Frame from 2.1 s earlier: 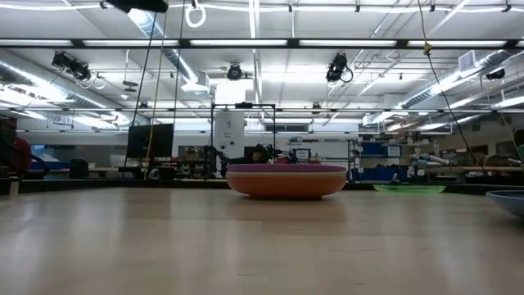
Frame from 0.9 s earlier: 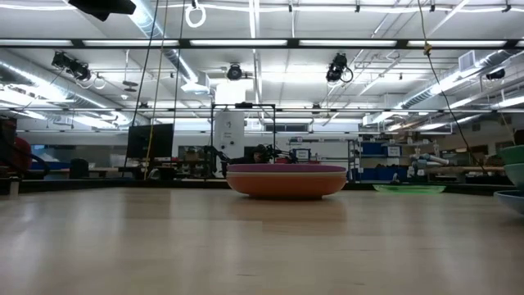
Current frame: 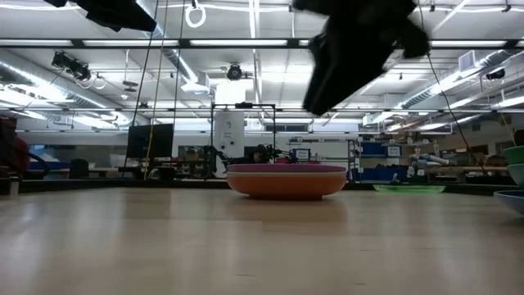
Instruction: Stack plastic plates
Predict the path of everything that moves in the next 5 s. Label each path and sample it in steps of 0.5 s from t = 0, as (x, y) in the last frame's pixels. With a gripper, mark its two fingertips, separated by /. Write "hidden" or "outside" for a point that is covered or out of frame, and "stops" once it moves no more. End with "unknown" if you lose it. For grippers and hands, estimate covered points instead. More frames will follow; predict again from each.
opaque orange plate: (287, 186) (287, 186) (285, 186) (283, 185) (311, 140) (349, 80) hidden hidden hidden hidden hidden
cream plate: (287, 179) (287, 179) (285, 179) (283, 179) (311, 134) (348, 75) hidden hidden hidden hidden hidden
purple plate: (287, 174) (287, 174) (285, 174) (283, 173) (309, 129) (346, 70) hidden hidden hidden hidden hidden
robot's left gripper: (153, 24)/(133, 9) (141, 68)/(117, 59) (158, 87)/(143, 83) (160, 88)/(145, 85) (159, 83)/(144, 80) (115, 39)/(81, 23) (168, 63)/(159, 54) (176, 70)/(174, 58) stops
robot's right gripper: (313, 122)/(305, 116) (308, 189)/(296, 174) (310, 193)/(301, 179) (305, 191)/(299, 179) (309, 172)/(307, 168) (435, 61)/(429, 58) outside outside outside outside outside

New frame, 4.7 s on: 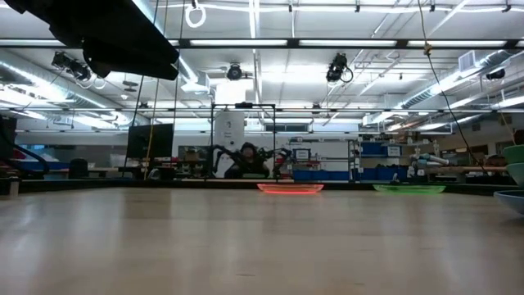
robot's left gripper: (175, 73)/(176, 57) (174, 74)/(176, 57) (165, 70)/(165, 49) (171, 61)/(170, 38) (179, 46)/(178, 21) stops
robot's right gripper: outside outside outside outside outside outside outside outside (487, 82)/(485, 82) (393, 99)/(398, 97) (364, 110)/(378, 106)

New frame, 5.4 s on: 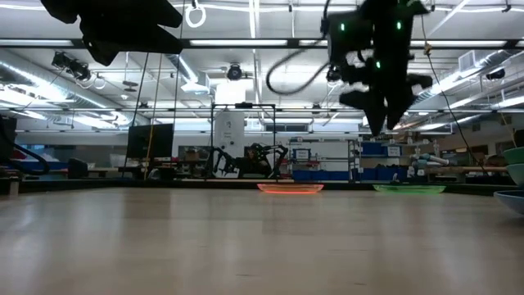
translucent green plate: (409, 188) (409, 188) (409, 188) (411, 189) (413, 189) (415, 188) (421, 186) (400, 149) (444, 51) hidden hidden
robot's right gripper: (375, 132)/(390, 126) (395, 177)/(403, 168) (401, 180)/(405, 172) (400, 181)/(404, 174) (410, 186)/(414, 178) (407, 187)/(408, 186) (413, 187)/(413, 187) (395, 141)/(395, 141) (452, 14)/(452, 14) outside outside

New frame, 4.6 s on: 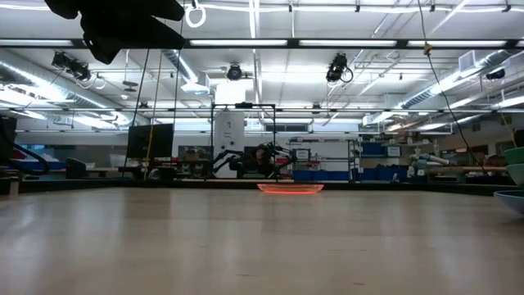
translucent orange plate: (291, 188) (291, 188) (291, 188) (291, 188) (291, 188) (291, 188) (292, 188) (295, 188) (298, 188) (286, 171) (279, 126)
robot's left gripper: (181, 41)/(180, 15) (182, 38)/(182, 10) (183, 38)/(182, 10) (183, 38)/(182, 10) (183, 38)/(182, 10) (153, 7)/outside outside outside outside outside outside
robot's right gripper: outside outside outside outside (454, 63)/(445, 63) (267, 126)/(275, 123) (280, 160)/(285, 154) (298, 183)/(299, 176) (298, 183)/(299, 181) (286, 177)/(286, 177) (266, 119)/(266, 119)

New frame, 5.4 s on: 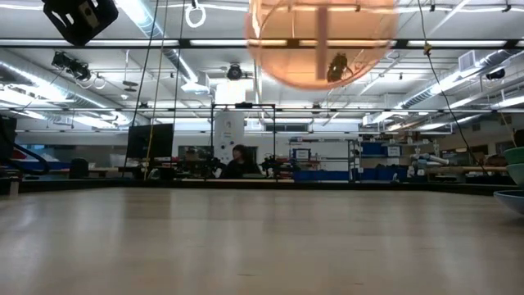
translucent orange plate: (322, 29) (509, 3) hidden hidden hidden hidden hidden hidden hidden hidden hidden
robot's left gripper: outside outside outside outside (174, 5)/outside (176, 8)/outside (183, 2)/outside outside outside outside outside
robot's right gripper: outside outside outside outside outside outside outside outside outside outside outside/(342, 0)

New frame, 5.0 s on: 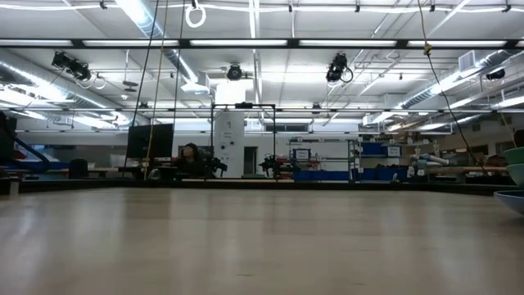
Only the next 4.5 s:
translucent pink plate: hidden hidden hidden hidden hidden (22, 150) (112, 54) (152, 56) (155, 59) (195, 77)
robot's left gripper: outside outside outside outside outside outside outside outside outside (90, 30)/(89, 30)
robot's right gripper: outside/(342, 0) (337, 1)/(337, 4) (337, 2)/(337, 5) (340, 16)/(340, 18) (334, 20)/(334, 22) outside outside outside outside (260, 38)/(237, 45)

